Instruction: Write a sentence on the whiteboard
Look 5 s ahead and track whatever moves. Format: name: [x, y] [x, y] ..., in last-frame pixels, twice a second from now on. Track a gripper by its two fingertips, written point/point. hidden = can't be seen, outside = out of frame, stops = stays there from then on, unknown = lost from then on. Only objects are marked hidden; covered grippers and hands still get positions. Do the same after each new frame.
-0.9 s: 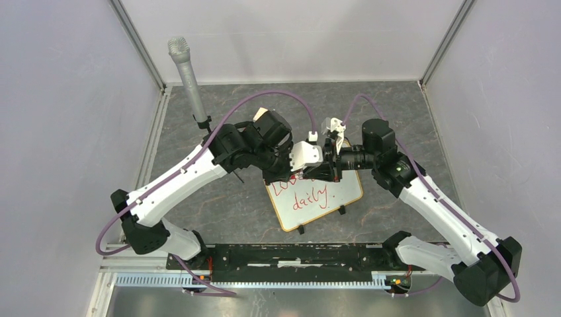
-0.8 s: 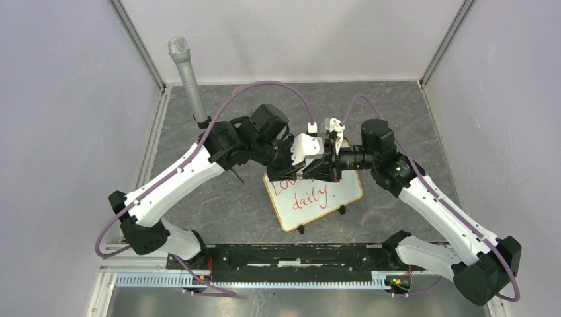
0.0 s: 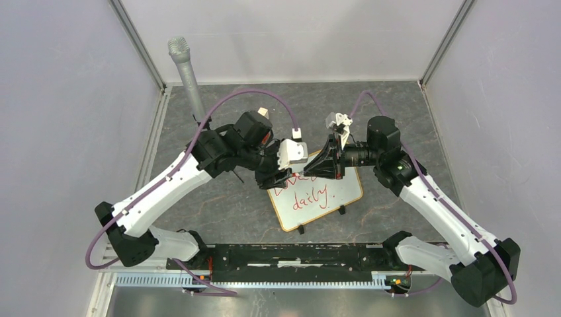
white marker with red cap: [313, 174] [310, 175] [310, 176] [312, 179] [315, 178] [318, 167] [321, 157] [345, 141] [380, 138] [388, 151] [392, 158]
robot's left gripper: [285, 170]/[286, 185] [289, 181]/[289, 182] [288, 182]/[289, 183] [286, 179]/[286, 180] [277, 182]/[276, 183] [279, 179]/[278, 181] [282, 170]/[277, 181] [286, 132]/[290, 163] [285, 130]/[294, 158] [284, 130]/[294, 158] [277, 126]/[289, 153]
robot's right gripper: [304, 171]/[304, 170] [304, 174]/[304, 172] [302, 175]/[302, 173] [305, 180]/[306, 164] [305, 193]/[305, 177] [302, 197]/[301, 186] [303, 189]/[303, 189] [349, 141]/[349, 141] [388, 157]/[388, 157] [392, 164]/[394, 163] [386, 163]/[404, 157]

